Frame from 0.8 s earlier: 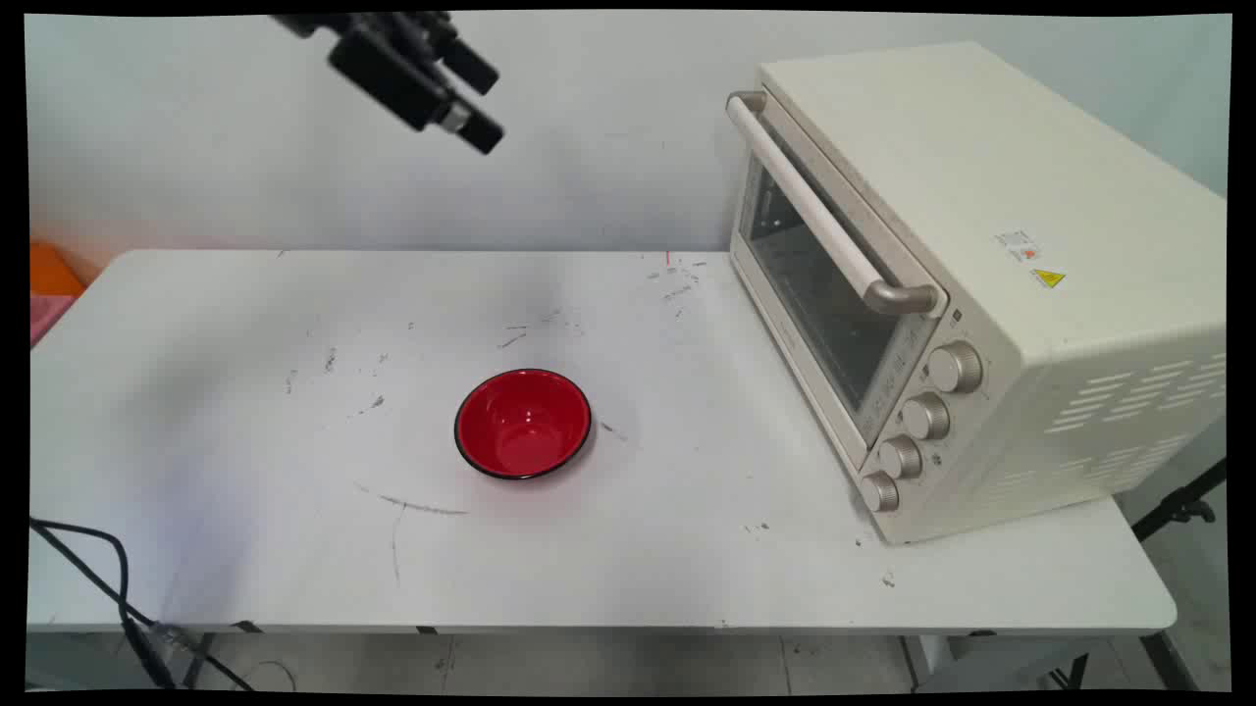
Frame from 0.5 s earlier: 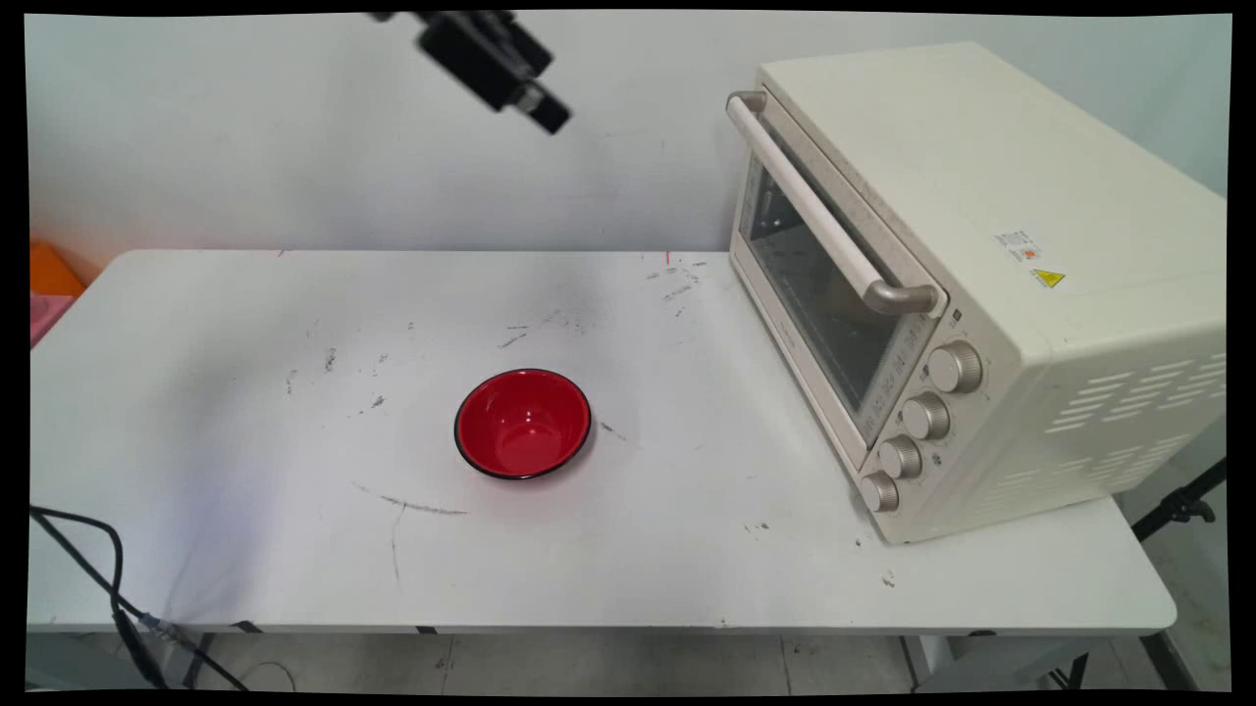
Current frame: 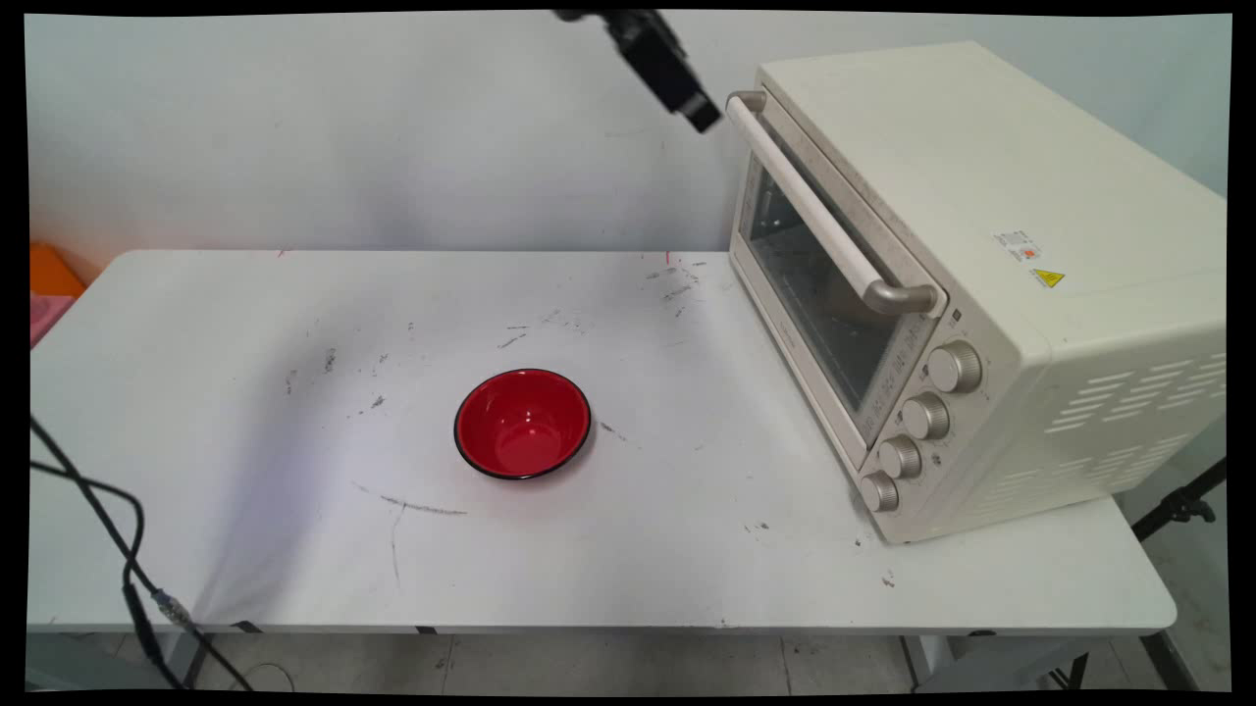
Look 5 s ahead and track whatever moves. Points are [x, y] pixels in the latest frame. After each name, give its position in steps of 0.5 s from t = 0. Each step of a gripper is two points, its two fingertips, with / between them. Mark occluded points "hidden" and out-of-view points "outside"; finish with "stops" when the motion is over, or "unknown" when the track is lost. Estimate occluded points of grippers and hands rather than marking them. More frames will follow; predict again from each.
cream oven door with glass window and handle: [822, 267] [822, 267] [822, 267] [822, 267] [817, 268] [808, 270] [791, 275] [772, 283] [752, 295] [733, 309] [716, 325]
black robot gripper: [710, 126]/[703, 108] [757, 151]/[747, 135] [803, 176]/[792, 161] [845, 201]/[833, 187] [834, 217]/[824, 203] [813, 232]/[803, 219] [786, 248]/[777, 235] [751, 265]/[743, 251] [712, 279]/[704, 266] [676, 299]/[669, 285] [645, 326]/[638, 313]

